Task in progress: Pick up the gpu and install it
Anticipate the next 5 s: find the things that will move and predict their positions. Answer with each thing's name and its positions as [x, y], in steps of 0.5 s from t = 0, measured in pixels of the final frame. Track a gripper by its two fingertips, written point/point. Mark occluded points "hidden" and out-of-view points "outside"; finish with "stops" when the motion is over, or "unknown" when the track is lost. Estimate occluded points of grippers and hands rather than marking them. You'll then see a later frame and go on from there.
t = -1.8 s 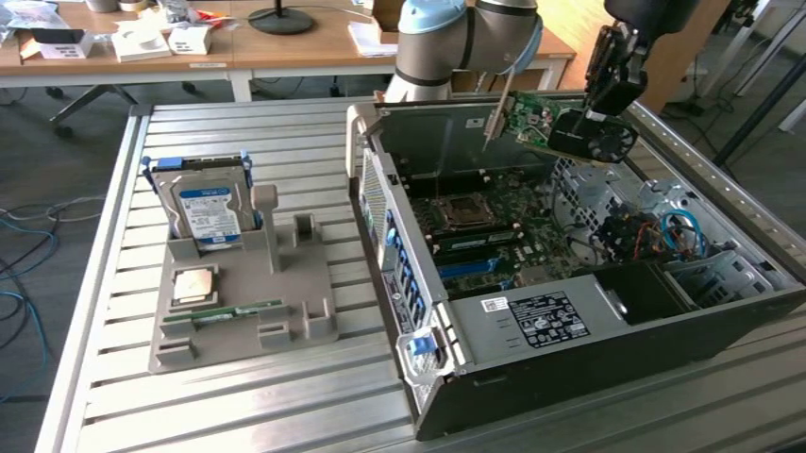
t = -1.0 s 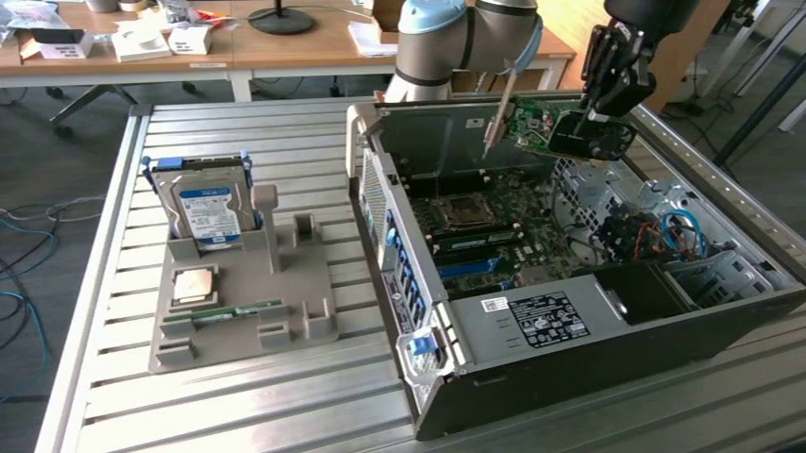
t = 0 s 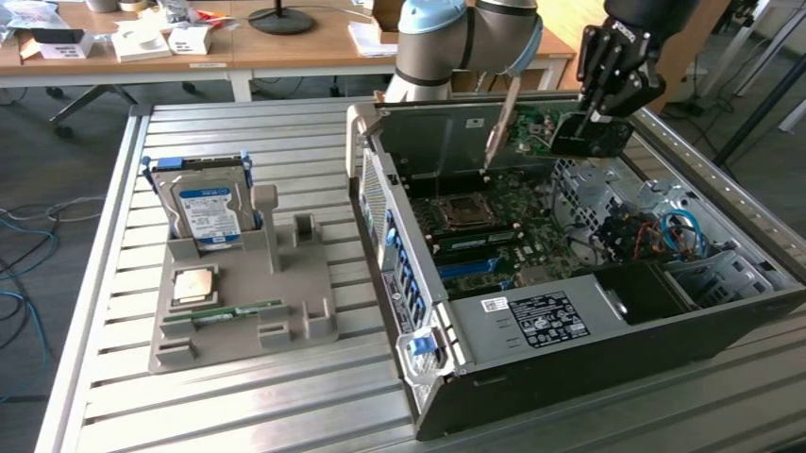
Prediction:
graphics card: [562, 132] [562, 132] [562, 133] [562, 134] [562, 135] [562, 136] [560, 137] [558, 138] [553, 139] [549, 140] [546, 140]
gripper: [580, 124]/[585, 133] [579, 125]/[585, 133] [579, 125]/[586, 134] [578, 125]/[586, 134] [578, 125]/[586, 134] [579, 126]/[586, 134] [578, 127]/[585, 136] [576, 129]/[584, 138] [572, 130]/[580, 139] [565, 131]/[573, 139] [562, 131]/[570, 140]

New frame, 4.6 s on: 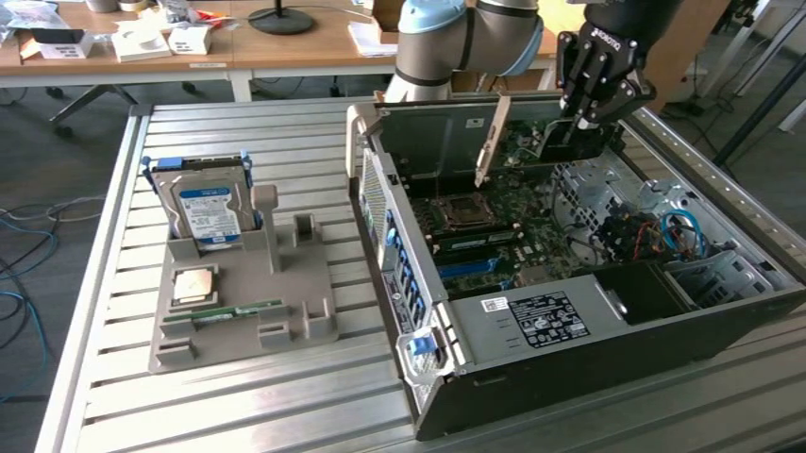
graphics card: [548, 140] [546, 140] [544, 140] [543, 140] [541, 140] [540, 141] [538, 142] [536, 145] [535, 149] stops
gripper: [564, 131]/[572, 139] [562, 131]/[570, 140] [560, 131]/[568, 140] [559, 131]/[567, 140] [558, 131]/[565, 140] [555, 132]/[562, 141] [555, 132]/[562, 141] [553, 135]/[561, 144] [551, 140]/[559, 149] stops

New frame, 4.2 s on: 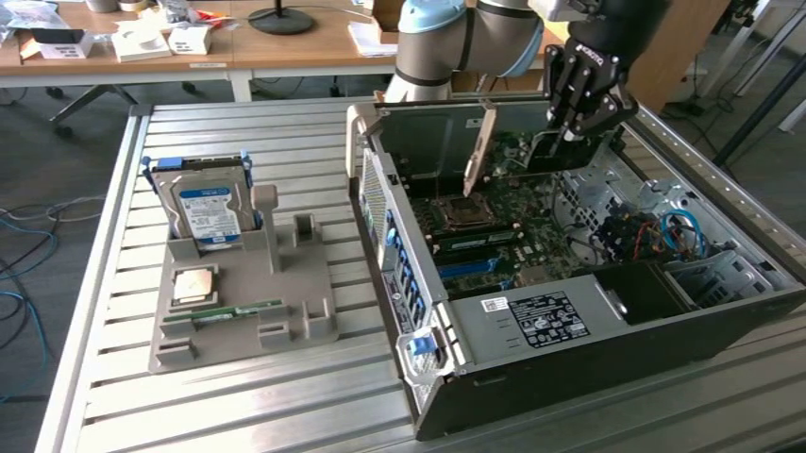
graphics card: [534, 151] [533, 153] [532, 155] [531, 157] [529, 159] [528, 162] [526, 165] [525, 168] stops
gripper: [551, 141]/[558, 150] [550, 144]/[557, 153] [550, 144]/[557, 153] [549, 145]/[556, 154] [548, 149]/[555, 158] [546, 153]/[553, 161] [545, 156]/[552, 165] [542, 160]/[549, 169] stops

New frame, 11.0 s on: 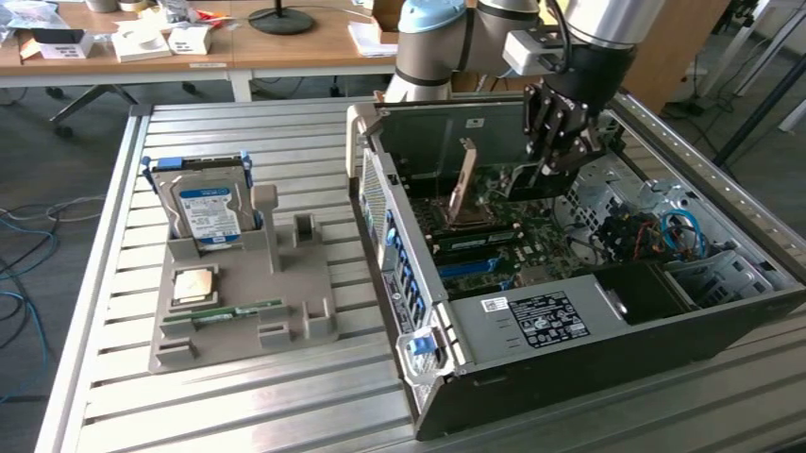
graphics card: [515, 181] [513, 183] [511, 186] [510, 188] [509, 189] [509, 189] [509, 190] [509, 191] stops
gripper: [531, 173]/[538, 182] [530, 175]/[537, 184] [529, 177]/[535, 186] [527, 180]/[534, 189] [527, 181]/[533, 191] [526, 182]/[533, 191] [527, 182]/[533, 192] [528, 183]/[534, 192] stops

